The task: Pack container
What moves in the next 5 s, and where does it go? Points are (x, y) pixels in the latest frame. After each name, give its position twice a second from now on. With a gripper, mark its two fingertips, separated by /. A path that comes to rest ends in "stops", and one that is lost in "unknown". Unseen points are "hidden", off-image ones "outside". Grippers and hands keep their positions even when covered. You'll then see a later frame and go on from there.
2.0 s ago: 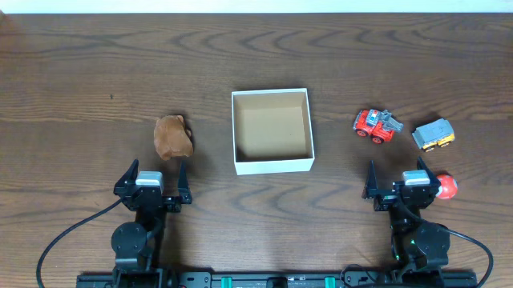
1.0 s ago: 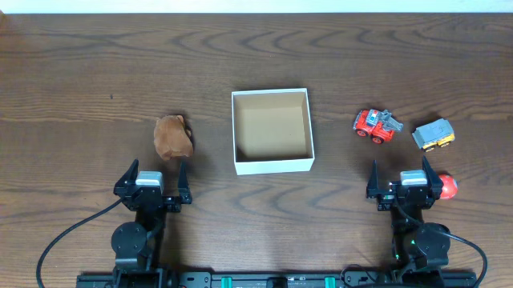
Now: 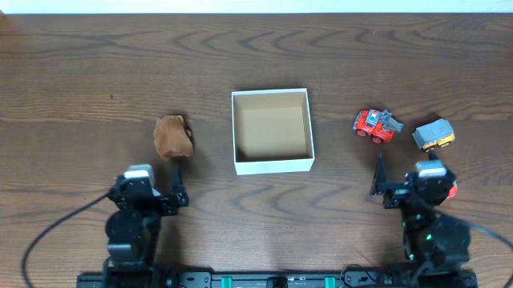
red toy fire truck: (377, 126) (377, 126) (377, 126) (377, 126) (377, 126) (377, 126) (377, 126) (377, 125) (378, 120) (378, 109) (378, 99)
robot's left gripper: (134, 169)/(176, 166) (118, 170)/(162, 158) (120, 176)/(164, 165) stops
robot's right gripper: (379, 154)/(428, 150) (387, 120)/(433, 117) (403, 103)/(447, 86) (387, 120)/(417, 98) (377, 131)/(402, 111) (377, 133)/(396, 112) (373, 134)/(390, 112) (370, 136)/(385, 116) (371, 132)/(382, 119) (368, 129)/(383, 119) (369, 106)/(390, 102)

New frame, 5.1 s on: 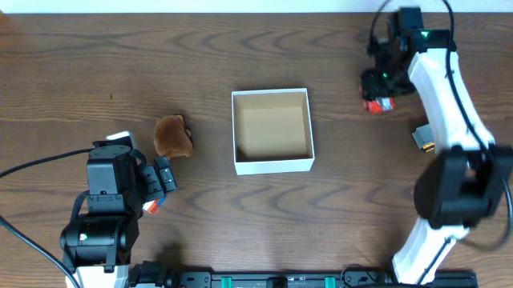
red toy fire truck: (378, 97) (336, 110) (294, 123) (280, 127) (284, 126) stops
robot's right gripper: (365, 95)/(387, 90) (290, 93)/(317, 92) (265, 119)/(288, 119) (276, 123)/(297, 123) (276, 125)/(297, 124) (273, 126)/(299, 124) (274, 122)/(299, 121) (276, 95)/(305, 93) (416, 63)/(456, 92) (440, 105)/(463, 140) (425, 116)/(448, 146)

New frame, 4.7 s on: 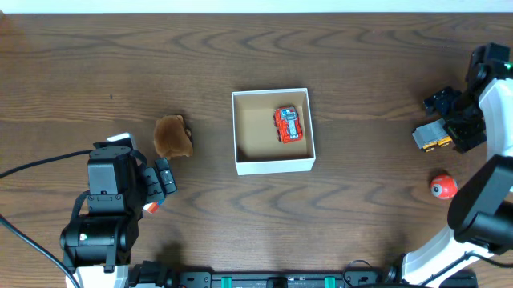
grey and yellow toy dump truck: (434, 135) (434, 135) (434, 135) (432, 134) (397, 108) (320, 96) (268, 102) (265, 112) (270, 118) (273, 122) (275, 125)
robot's right gripper: (431, 114)/(454, 147) (423, 116)/(446, 146) (426, 121)/(442, 141) (428, 127)/(438, 139) (410, 113)/(425, 122) (304, 95)/(324, 95) (255, 110)/(273, 108) (258, 113)/(274, 112) (262, 115)/(278, 114) (264, 120)/(282, 119) (263, 125)/(288, 125)

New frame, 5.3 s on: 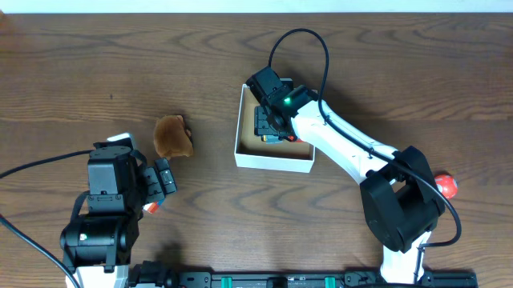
robot's right gripper: (263, 124)/(289, 125) (264, 123)/(288, 123) (257, 116)/(274, 109) (245, 128)/(257, 121) (244, 128)/(256, 121) (253, 121)/(265, 114) (250, 123)/(267, 114) (242, 117)/(262, 103) (273, 86)/(303, 79) (443, 99)/(475, 136) (450, 152)/(468, 190)

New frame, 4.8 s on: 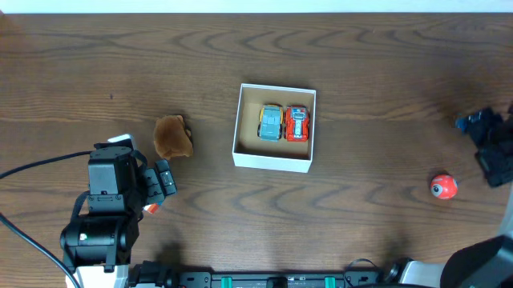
red ball with eye: (444, 186) (443, 186) (441, 185) (440, 185) (368, 151) (295, 118) (250, 99) (250, 101) (255, 101) (256, 102) (252, 110)
robot's right gripper: (463, 135)/(484, 175) (437, 162)/(455, 197) (432, 169)/(448, 197) (437, 177)/(444, 190) (411, 147)/(421, 157) (287, 88)/(301, 86) (240, 103)/(251, 99) (248, 107)/(258, 103) (250, 108)/(261, 104) (244, 111)/(268, 102) (256, 104)/(256, 104)

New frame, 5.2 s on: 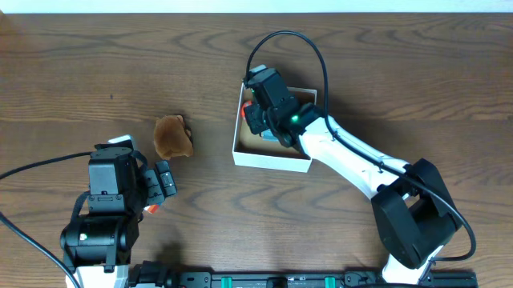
robot's left gripper: (120, 179)/(164, 168) (120, 179)/(164, 168) (120, 180)/(164, 168) (138, 159)/(180, 154) (193, 127)/(206, 128) (213, 126)/(217, 126) (234, 142)/(237, 143) (233, 145)/(240, 147) (179, 129)/(219, 134) (125, 207)/(163, 187) (134, 207)/(157, 174)
robot's right gripper: (254, 107)/(254, 107) (251, 112)/(251, 112) (251, 110)/(254, 109) (328, 98)/(328, 98) (352, 117)/(352, 117) (332, 128)/(332, 128) (319, 112)/(319, 112) (318, 108)/(319, 108) (325, 106)/(345, 107) (344, 104)/(373, 105) (345, 108)/(373, 109)

